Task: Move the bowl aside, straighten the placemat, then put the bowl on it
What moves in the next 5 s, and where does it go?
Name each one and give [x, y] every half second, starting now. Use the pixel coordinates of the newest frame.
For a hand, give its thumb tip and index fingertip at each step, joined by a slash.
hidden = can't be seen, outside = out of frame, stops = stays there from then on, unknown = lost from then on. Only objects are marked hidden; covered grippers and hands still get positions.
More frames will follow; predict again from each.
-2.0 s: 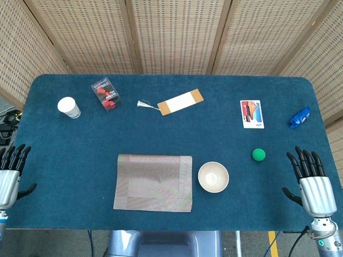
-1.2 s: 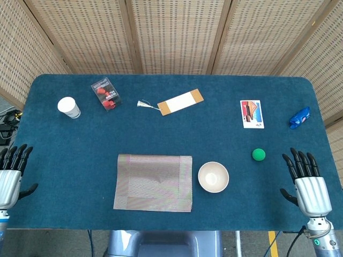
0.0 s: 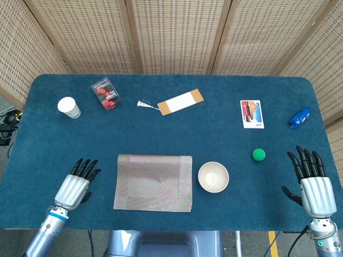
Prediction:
brown woven placemat: [154, 183] [154, 183] [154, 183] [154, 182] [154, 182] [154, 182] [155, 182] [155, 181] [154, 178] [153, 170] [155, 160]
left robot hand: [90, 193]/[100, 170] [111, 203]/[124, 184] [115, 209]/[126, 191] [112, 208]/[122, 191] [115, 206]/[124, 193] [117, 204]/[124, 194] [120, 201]/[124, 195] [121, 193]/[124, 186] [123, 160]/[125, 154] [123, 126]/[126, 119] [121, 105]/[126, 92]
right robot hand: [282, 187]/[288, 153] [284, 187]/[290, 152] [285, 186]/[292, 151] [284, 187]/[290, 152] [284, 187]/[290, 152] [283, 187]/[290, 152] [283, 188]/[290, 152] [284, 187]/[291, 151] [290, 184]/[299, 148] [296, 180]/[308, 144] [299, 179]/[311, 143]

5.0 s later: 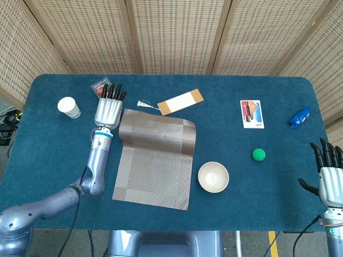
cream bowl: [213, 177] [213, 177] [213, 177] [213, 177] [213, 177] [213, 177] [213, 177] [215, 177] [222, 164] [240, 144] [249, 129]
left robot hand: [121, 105]/[126, 92] [114, 120]/[116, 88] [80, 155]/[80, 122] [55, 182]/[50, 149] [48, 185]/[40, 151] [47, 184]/[39, 151] [47, 183]/[38, 149] [47, 183]/[38, 148] [45, 181]/[36, 147] stops
right robot hand: [299, 179]/[311, 143] [296, 181]/[306, 145] [287, 187]/[291, 152] [268, 194]/[267, 165] [233, 203]/[228, 184] [221, 201]/[216, 185] [216, 196]/[212, 186] [216, 194]/[213, 187] [223, 181]/[221, 174] [241, 162]/[238, 155] [249, 146]/[247, 138]

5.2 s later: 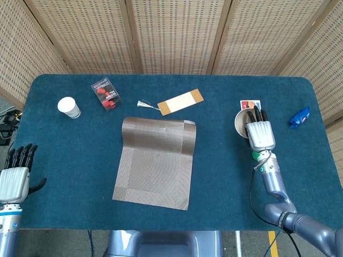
cream bowl: [249, 124] [243, 125] [239, 128] [242, 129] stops
right robot hand: [248, 140]/[247, 133] [247, 140]/[244, 131] [243, 142]/[240, 129] [239, 155]/[233, 133] [225, 180]/[212, 154] [208, 205]/[187, 176] [197, 215]/[175, 188] [192, 211]/[173, 183] [186, 208]/[170, 182] [181, 207]/[167, 185] [181, 206]/[173, 191]

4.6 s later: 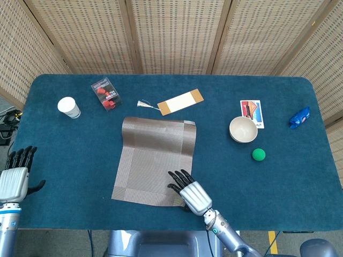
brown woven placemat: [155, 162] [155, 161] [155, 161] [159, 162] [169, 163] [182, 161] [194, 158] [198, 157] [201, 157] stops
left robot hand: [44, 180]/[36, 148] [44, 180]/[36, 147] [43, 180]/[35, 147] [43, 180]/[35, 147] [44, 180]/[36, 148] [44, 180]/[36, 148] [44, 181]/[37, 148] [44, 181]/[37, 148] [47, 179]/[39, 146] [57, 170]/[51, 137] [81, 155]/[83, 122]
right robot hand: [181, 207]/[168, 186] [181, 205]/[174, 193] [181, 205]/[177, 198] [191, 203]/[188, 197] [213, 193]/[211, 185] [234, 181]/[232, 173] [249, 167]/[247, 159] [254, 162]/[250, 140] [263, 165]/[262, 134] [271, 172]/[275, 139] [278, 171]/[286, 136]

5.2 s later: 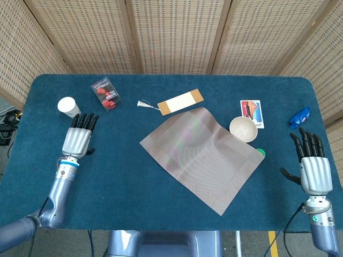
brown woven placemat: [202, 157] [202, 157] [202, 157] [202, 157] [203, 157] [206, 158] [207, 158] [206, 158] [206, 158] [204, 157] [192, 161]
left robot hand: [94, 149]/[99, 116] [117, 142]/[127, 110] [132, 144]/[143, 116] [140, 144]/[153, 120] [146, 144]/[157, 122] [151, 144]/[162, 126] [155, 142]/[163, 132] [156, 141]/[160, 135] [155, 141]/[159, 136] [147, 144]/[151, 138] [133, 155]/[136, 149]
right robot hand: [281, 169]/[290, 134] [284, 167]/[295, 132] [286, 166]/[298, 131] [287, 166]/[300, 131] [286, 166]/[299, 131] [285, 167]/[298, 131] [285, 167]/[297, 131] [285, 168]/[297, 132] [284, 168]/[296, 132] [283, 169]/[294, 133] [279, 173]/[288, 137]

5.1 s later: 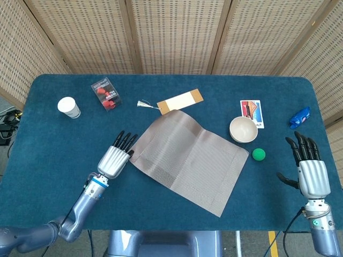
brown woven placemat: [190, 161] [181, 165] [177, 170] [175, 173] [173, 175] [172, 177] stops
left robot hand: [130, 157]/[133, 152] [120, 169]/[124, 164] [118, 190]/[124, 185] [119, 202]/[125, 197] [118, 207]/[126, 200] [115, 211]/[126, 201] [105, 199]/[114, 178] [85, 179]/[88, 153] [77, 170]/[77, 143] [74, 167]/[73, 139] [74, 166]/[72, 138]
right robot hand: [278, 173]/[286, 138] [274, 177]/[282, 142] [272, 180]/[278, 145] [271, 180]/[277, 146] [270, 181]/[276, 146] [270, 181]/[275, 147] [269, 182]/[272, 148] [262, 172]/[263, 137] [257, 153]/[257, 128] [254, 148]/[252, 127] [253, 147]/[251, 128]

